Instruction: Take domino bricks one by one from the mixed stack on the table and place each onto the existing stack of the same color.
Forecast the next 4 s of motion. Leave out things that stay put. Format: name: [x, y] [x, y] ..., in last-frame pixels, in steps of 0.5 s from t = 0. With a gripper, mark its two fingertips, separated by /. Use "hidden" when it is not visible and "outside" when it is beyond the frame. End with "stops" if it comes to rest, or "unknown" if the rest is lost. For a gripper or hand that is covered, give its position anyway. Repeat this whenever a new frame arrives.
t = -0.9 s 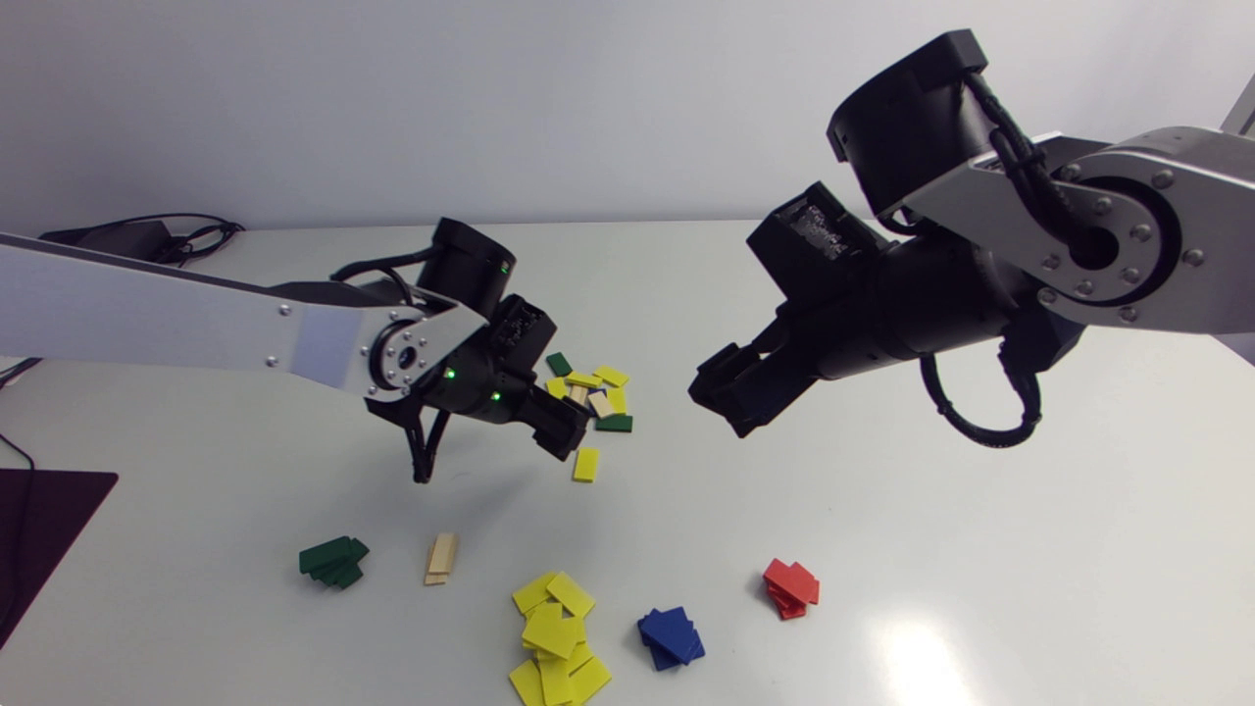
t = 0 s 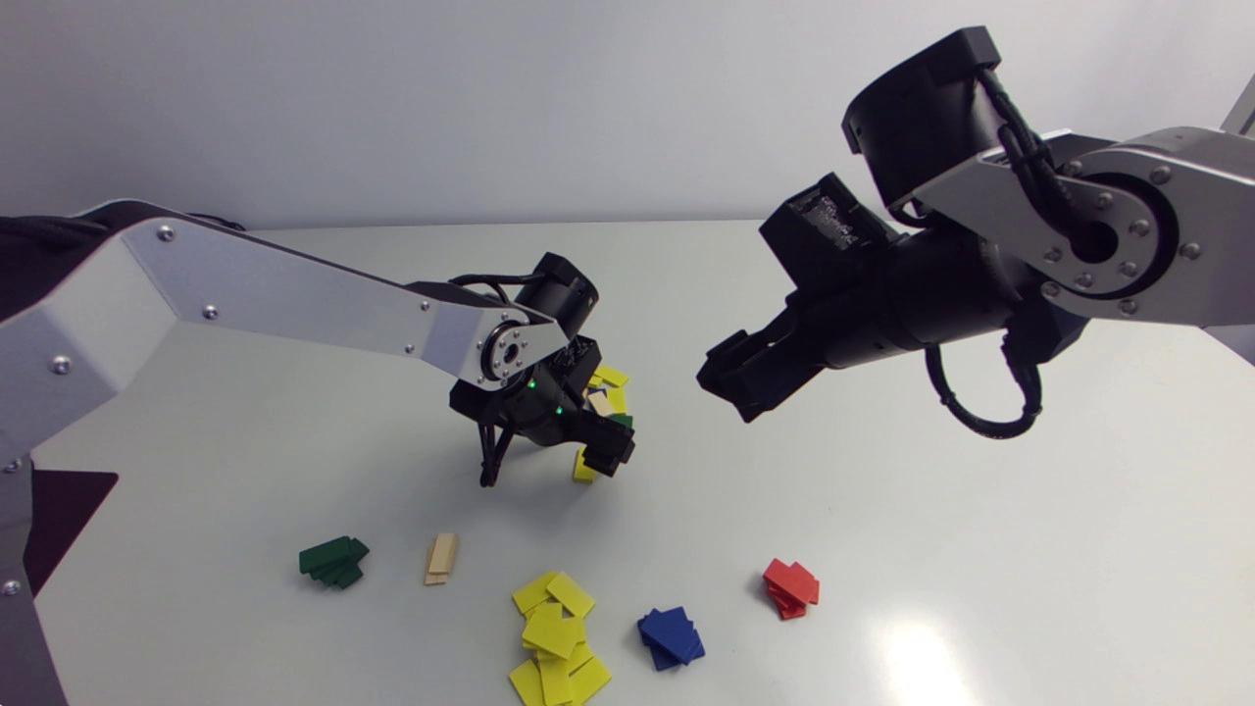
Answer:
yellow domino brick: [586, 465] [586, 466] [585, 467] [584, 469] [565, 424] [526, 518] hidden hidden hidden
left gripper: [606, 469]/[573, 453] [602, 470]/[573, 457] [598, 471]/[573, 461] [594, 473]/[573, 465] [575, 431]/[553, 420] [533, 528]/[512, 510] [542, 571]/[519, 553] [550, 614]/[525, 596] [555, 639]/[529, 622]
right gripper: [714, 390]/[700, 377] [714, 397]/[700, 383] [714, 403]/[700, 390] [714, 410]/[700, 396] [714, 416]/[700, 402] [712, 422]/[698, 408] stops

